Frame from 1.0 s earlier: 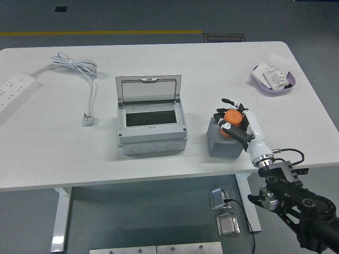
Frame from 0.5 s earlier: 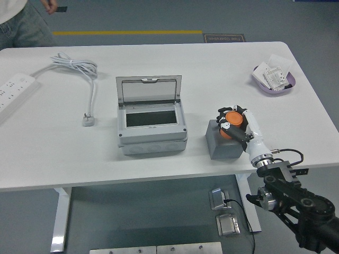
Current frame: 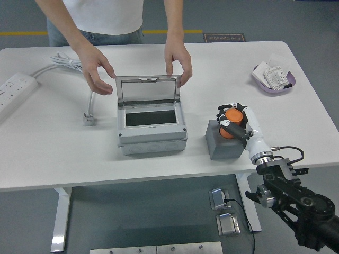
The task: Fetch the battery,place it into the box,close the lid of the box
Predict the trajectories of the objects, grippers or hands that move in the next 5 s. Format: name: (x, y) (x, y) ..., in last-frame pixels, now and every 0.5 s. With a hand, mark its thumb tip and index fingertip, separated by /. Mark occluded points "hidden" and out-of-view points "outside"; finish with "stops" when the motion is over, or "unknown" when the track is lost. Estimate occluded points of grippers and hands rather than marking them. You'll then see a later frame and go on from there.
orange cylindrical battery: (231, 123) (227, 108) (185, 108) (168, 109) (163, 109) (160, 109) (158, 112) (156, 119) hidden hidden hidden
transparent hinged box lid: (149, 90) (149, 90) (150, 89) (150, 90) (150, 90) (150, 90) (150, 90) (150, 90) (150, 90) (150, 91) (149, 98)
white and black robot hand: (218, 116)/(219, 107) (213, 99)/(212, 89) (167, 103)/(163, 99) (149, 108)/(146, 106) (144, 109)/(140, 107) (141, 109)/(138, 107) (139, 113)/(135, 95) (140, 107)/(136, 84) (140, 89)/(137, 66) (145, 83)/(144, 62) (151, 94)/(149, 75)
human hand on the left: (114, 77)/(112, 91) (122, 98)/(120, 101) (128, 97)/(121, 104) (128, 97)/(121, 104) (128, 97)/(121, 104) (128, 97)/(121, 104) (128, 97)/(121, 104) (128, 97)/(121, 104) (128, 98)/(119, 100) stops
human hand on the right: (169, 75)/(180, 85) (169, 94)/(179, 101) (171, 89)/(181, 99) (172, 89)/(182, 98) (171, 89)/(182, 97) (171, 89)/(182, 97) (171, 89)/(181, 96) (172, 89)/(182, 96) (170, 92)/(181, 96) stops

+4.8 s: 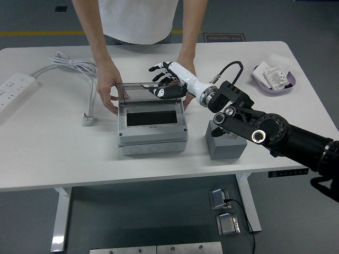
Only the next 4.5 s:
transparent hinged box lid: (149, 94) (150, 105) (150, 115) stops
white and black robot hand: (149, 89)/(149, 70) (153, 102)/(148, 83) (160, 110)/(153, 90) (184, 94)/(184, 74) (234, 87)/(239, 68) (278, 91)/(286, 78) (280, 91)/(287, 80) (281, 90)/(288, 80) (285, 88)/(291, 78) (287, 89)/(293, 79)
human hand on the left: (128, 98)/(119, 99) (128, 98)/(120, 98) (113, 83)/(106, 83) (52, 24)/(51, 27) outside outside outside outside outside outside
human hand on the right: (169, 94)/(182, 95) (172, 92)/(183, 95) (166, 84)/(176, 89) (135, 60)/(142, 64) outside outside outside outside outside outside

